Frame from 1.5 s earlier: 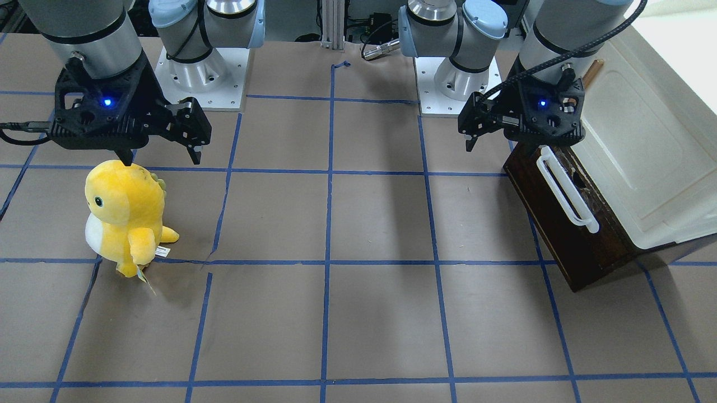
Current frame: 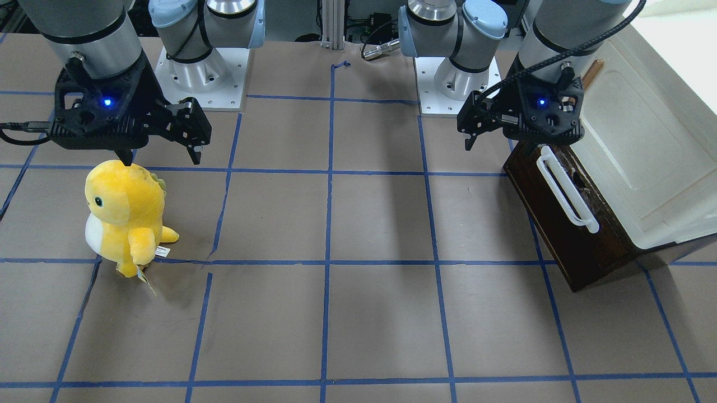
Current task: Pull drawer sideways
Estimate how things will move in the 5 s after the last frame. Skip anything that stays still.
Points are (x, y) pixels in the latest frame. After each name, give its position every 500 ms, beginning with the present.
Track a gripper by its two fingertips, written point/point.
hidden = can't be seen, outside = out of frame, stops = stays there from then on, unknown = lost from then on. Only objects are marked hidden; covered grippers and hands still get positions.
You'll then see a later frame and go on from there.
robot's left gripper: (522, 154)/(469, 148) (523, 155)/(470, 150) (518, 161)/(466, 157) (523, 159)/(471, 159) (516, 161)/(465, 165) (523, 173)/(473, 183) (533, 180)/(489, 199) (542, 189)/(501, 209) (540, 188)/(505, 212) (554, 184)/(520, 210) (558, 181)/(531, 203)

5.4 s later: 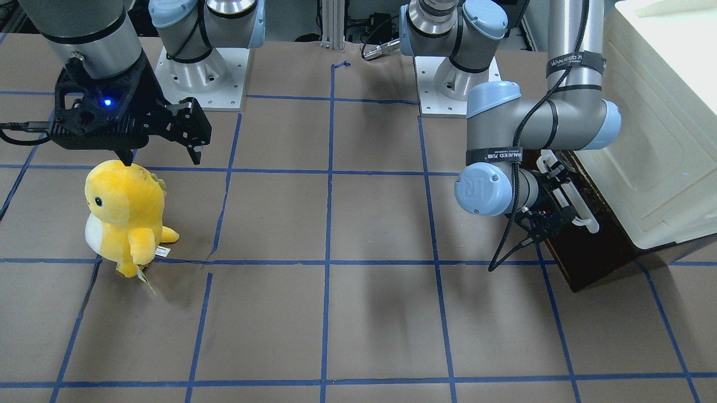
robot's left gripper: (564, 179)/(537, 200) (563, 180)/(539, 200) (561, 182)/(542, 197) (560, 182)/(540, 197) (560, 183)/(540, 196) (561, 181)/(540, 194) (561, 181)/(540, 194) (559, 181)/(542, 192) (562, 180)/(546, 191) stops

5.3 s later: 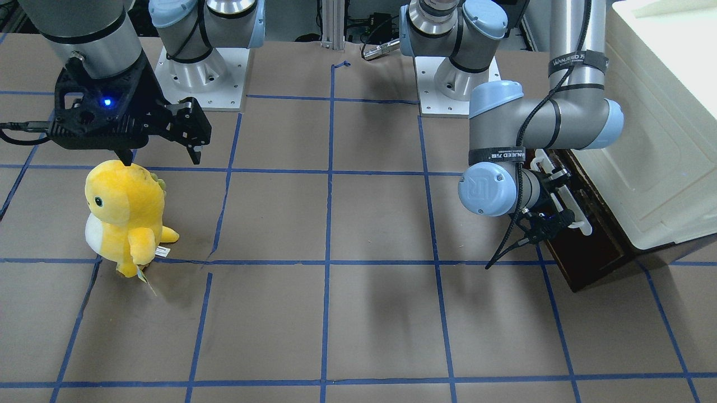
dark brown drawer with white handle: (620, 190) (613, 192) (606, 194) (599, 196) (590, 198) (582, 200) (575, 201) (569, 203) (563, 204) stops
robot's left gripper: (554, 187)/(547, 192) (547, 187)/(541, 192) (542, 191)/(535, 195) (533, 194)/(526, 198) (525, 196)/(518, 200) (517, 197)/(510, 201) (511, 198)/(504, 202) (505, 199)/(498, 203) (499, 200)/(492, 203) (503, 197)/(482, 207) (490, 193)/(448, 215)

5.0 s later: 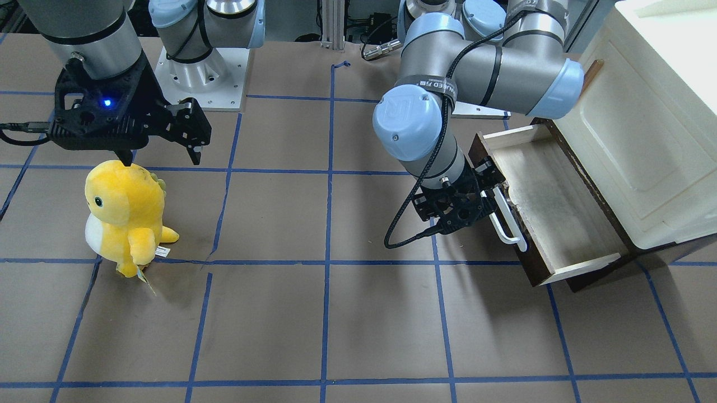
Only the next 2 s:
robot's left gripper: (490, 193)/(448, 215) (478, 189)/(430, 207) (491, 171)/(437, 183) (500, 162)/(445, 167) (521, 157)/(466, 156)

